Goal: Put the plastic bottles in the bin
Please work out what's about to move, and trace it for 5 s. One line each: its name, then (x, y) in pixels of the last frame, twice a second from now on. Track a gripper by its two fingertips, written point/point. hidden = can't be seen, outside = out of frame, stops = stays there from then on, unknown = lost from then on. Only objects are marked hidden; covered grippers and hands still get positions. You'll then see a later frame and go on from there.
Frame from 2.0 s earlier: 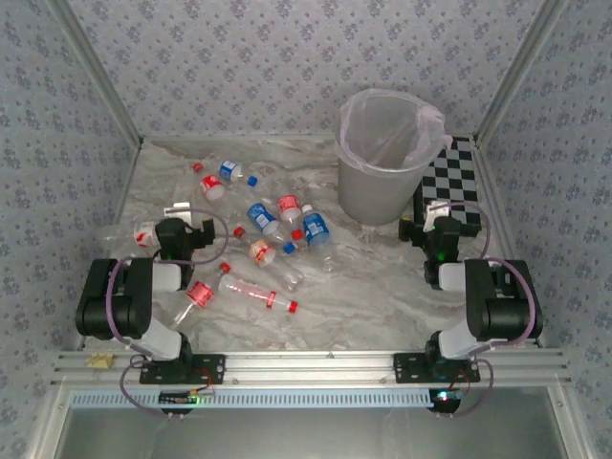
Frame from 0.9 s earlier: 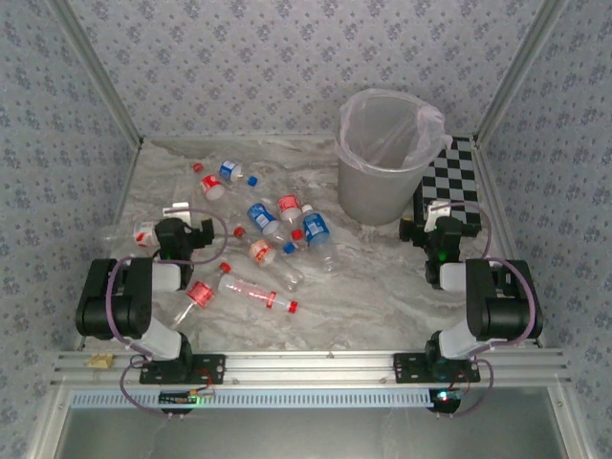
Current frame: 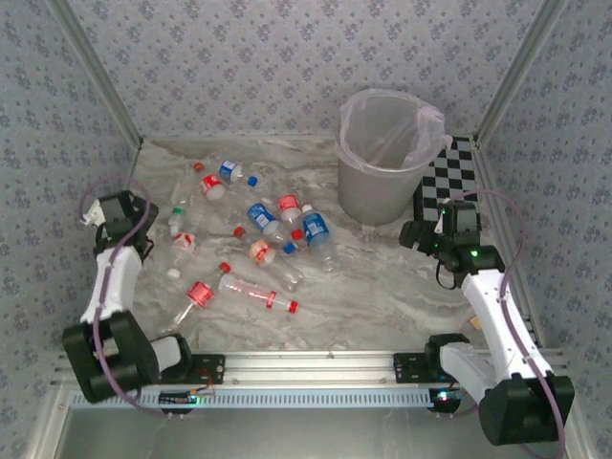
clear bottle with white cap and red-white label: (140, 234) (140, 234) (142, 232) (177, 174) (279, 197) (305, 198) (334, 157) (404, 94) (395, 136) (385, 168) (382, 170)
robot's left gripper: (119, 240)/(137, 208) (132, 247)/(141, 216) (140, 237)/(147, 221) (180, 173)/(195, 162) (276, 202)/(289, 204) (289, 207)/(301, 212) (266, 194)/(295, 203) (216, 209)/(253, 209) (174, 224)/(210, 213) (161, 230)/(195, 217) (152, 223)/(182, 209)
robot's right gripper: (409, 234)/(444, 244) (402, 246)/(437, 253) (401, 236)/(434, 241) (356, 206)/(380, 205) (305, 189)/(330, 187) (298, 184)/(314, 185) (314, 159)/(327, 159) (410, 78)/(427, 80) (393, 116)/(407, 116) (370, 149)/(395, 146) (382, 123)/(422, 119)

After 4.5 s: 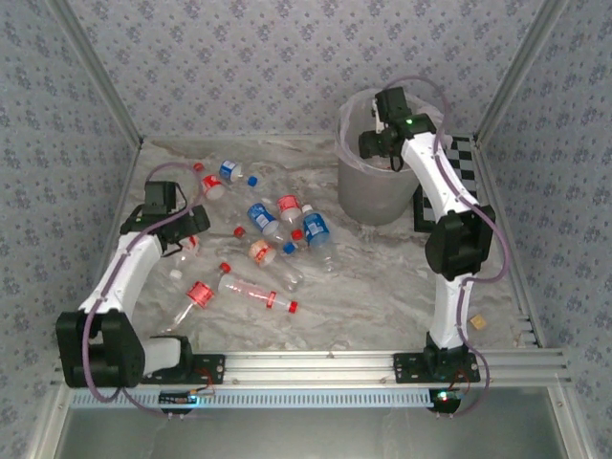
clear bottle with green neck band: (182, 196) (181, 195) (180, 195) (187, 193) (227, 186) (266, 179) (299, 173) (306, 164) (339, 140) (387, 125) (381, 156)
robot's left gripper: (161, 230)/(195, 217) (152, 223)/(182, 209) (157, 209)/(185, 200) (166, 213)/(185, 207) (161, 191)/(178, 184) (252, 178)/(269, 179) (297, 187)/(312, 191) (297, 185)/(312, 188) (277, 176)/(308, 184) (178, 236)/(213, 222) (160, 268)/(190, 246)
robot's right gripper: (369, 149)/(395, 146) (382, 123)/(423, 120) (394, 177)/(431, 178) (397, 205)/(432, 209) (388, 197)/(418, 200) (320, 173)/(350, 174) (297, 170)/(321, 171) (305, 166)/(318, 167) (347, 118)/(361, 119) (383, 117)/(399, 117) (368, 160)/(385, 159)

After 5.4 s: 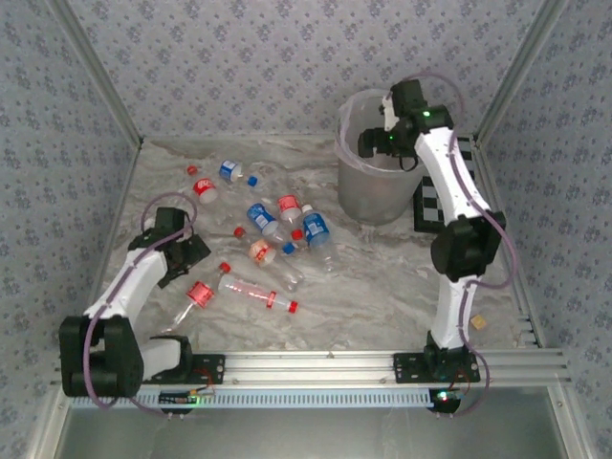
clear bottle with white cap and red-white label: (182, 237) (181, 236) (175, 230) (181, 224) (186, 218) (185, 224) (181, 228) (175, 217) (167, 190) (223, 176) (271, 170)
robot's left gripper: (166, 273)/(194, 251) (173, 259)/(199, 237) (168, 249)/(190, 222) (177, 244)/(197, 218) (180, 233)/(202, 210) (147, 230)/(162, 198) (162, 234)/(164, 202) (169, 235)/(171, 213) (169, 203)/(176, 187) (239, 176)/(248, 165) (263, 171)/(269, 160)
robot's right gripper: (368, 151)/(399, 149) (388, 146)/(424, 144) (386, 156)/(420, 155) (387, 164)/(420, 163) (386, 168)/(418, 167) (384, 170)/(416, 170) (387, 176)/(420, 175) (390, 178)/(423, 177) (356, 182)/(386, 177) (289, 200)/(315, 189) (278, 192)/(297, 186)

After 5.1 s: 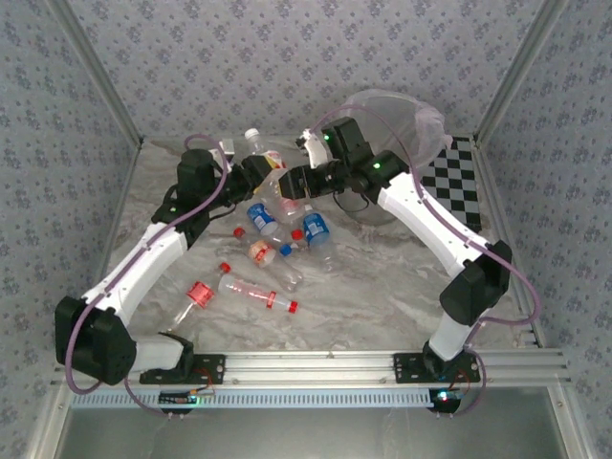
clear bottle with white cap and red-white label: (273, 170) (276, 157) (386, 103) (385, 136) (392, 162) (393, 167) (393, 167) (393, 167) hidden hidden hidden
cola bottle with red cap and red label: hidden hidden (207, 196) (207, 196) (207, 196) (207, 196) (208, 196) (207, 186) (264, 169) (291, 180) (322, 164)
robot's left gripper: (264, 171)/(270, 161) (252, 165)/(268, 143) (202, 182)/(225, 161) (186, 226)/(214, 207) (184, 221)/(212, 200) (195, 210)/(221, 190) (210, 214)/(224, 201) (208, 204)/(220, 193) (253, 198)/(263, 196) (273, 206)/(282, 207) (252, 208)/(280, 212)
robot's right gripper: (281, 190)/(295, 186) (286, 174)/(296, 171) (386, 123)/(398, 124) (385, 151)/(404, 151) (387, 140)/(420, 140) (390, 162)/(423, 162) (385, 173)/(416, 173) (363, 168)/(390, 167) (291, 164)/(318, 159) (280, 162)/(301, 164) (310, 137)/(325, 136)

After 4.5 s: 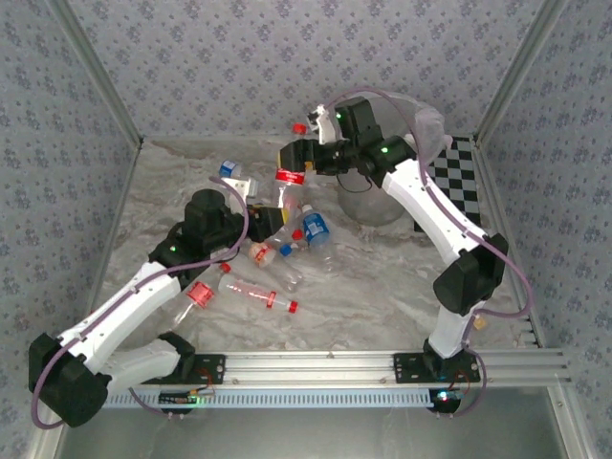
cola bottle with red cap and red label: (291, 180) (322, 164) (354, 148) (377, 140) (371, 159) (370, 160) (370, 160) (370, 160) (370, 160) hidden (370, 160)
bottle with red cap and orange label: (270, 259) (270, 259) (270, 259) (270, 259) (270, 259) (270, 259) (271, 258) (274, 243) (287, 199) (324, 188) (340, 164)
robot's left gripper: (273, 206)/(282, 207) (253, 207)/(281, 211) (215, 245)/(250, 242) (210, 256)/(244, 250) (224, 254)/(252, 242) (256, 265)/(280, 246) (279, 279)/(303, 260) (290, 268)/(306, 256) (293, 224)/(312, 223) (309, 225)/(325, 234) (300, 220)/(330, 236)
robot's right gripper: (280, 162)/(301, 164) (308, 139)/(323, 137) (401, 94)/(420, 97) (376, 133)/(393, 134) (379, 123)/(415, 125) (382, 156)/(418, 158) (386, 162)/(422, 165) (384, 161)/(418, 164) (334, 154)/(362, 150) (306, 165)/(328, 164) (326, 148)/(334, 148)

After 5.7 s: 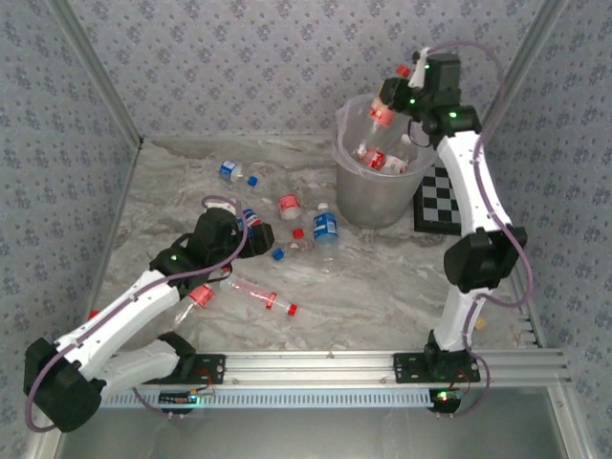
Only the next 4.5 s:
cola bottle with red cap and red label: (370, 160) (363, 164) (358, 163) (357, 163) (357, 163) (357, 163) hidden hidden (357, 163) hidden
bottle with red cap and orange label: (379, 117) (362, 148) (371, 157) (373, 156) (373, 156) (373, 156) hidden hidden (373, 156) hidden
large bottle with blue cap and blue label: (254, 227) (258, 225) (261, 222) (261, 222) (259, 220) (256, 219) (256, 237) (256, 245) (256, 245) (272, 214)
clear bottle with red cap and red label: (289, 204) (289, 204) (289, 204) (289, 204) (289, 204) (289, 204) (299, 202) stops
robot's left gripper: (236, 233)/(265, 227) (229, 236)/(256, 227) (238, 232)/(268, 221) (252, 237)/(281, 222) (261, 241)/(280, 226) (258, 235)/(272, 226) (258, 220)/(273, 216) (242, 250)/(273, 235) (256, 257)/(278, 244) (268, 227)/(285, 222)
robot's right gripper: (387, 89)/(395, 92) (367, 127)/(375, 129) (369, 119)/(400, 124) (394, 146)/(429, 149) (398, 175)/(430, 179) (379, 166)/(408, 169) (308, 158)/(335, 153) (326, 173)/(354, 169) (345, 176)/(373, 174) (336, 174)/(365, 170)

